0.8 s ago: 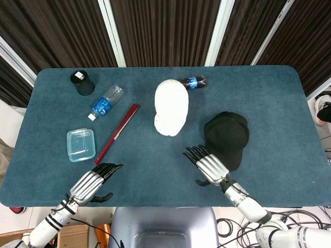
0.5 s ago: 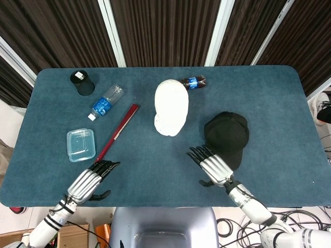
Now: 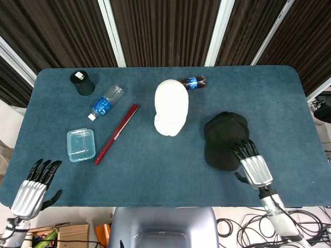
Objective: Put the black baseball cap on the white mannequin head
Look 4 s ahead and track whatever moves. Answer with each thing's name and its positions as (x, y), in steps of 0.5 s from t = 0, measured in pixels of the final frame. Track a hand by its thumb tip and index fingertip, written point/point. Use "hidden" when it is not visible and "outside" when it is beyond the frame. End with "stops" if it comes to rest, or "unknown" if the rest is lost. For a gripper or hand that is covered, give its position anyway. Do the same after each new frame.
black baseball cap: (227, 141) (227, 141) (226, 138) (227, 132) (237, 120) (246, 95) (217, 61) (178, 86) (176, 103)
left robot hand: (62, 190)/(62, 162) (58, 196)/(59, 168) (57, 200)/(58, 171) stops
right robot hand: (235, 173)/(232, 150) (230, 173)/(230, 153) (227, 169)/(229, 152) (231, 159)/(234, 145) (248, 142)/(252, 128) (256, 117)/(262, 101) (221, 94)/(219, 79) (175, 113)/(171, 104) (174, 136)/(170, 128)

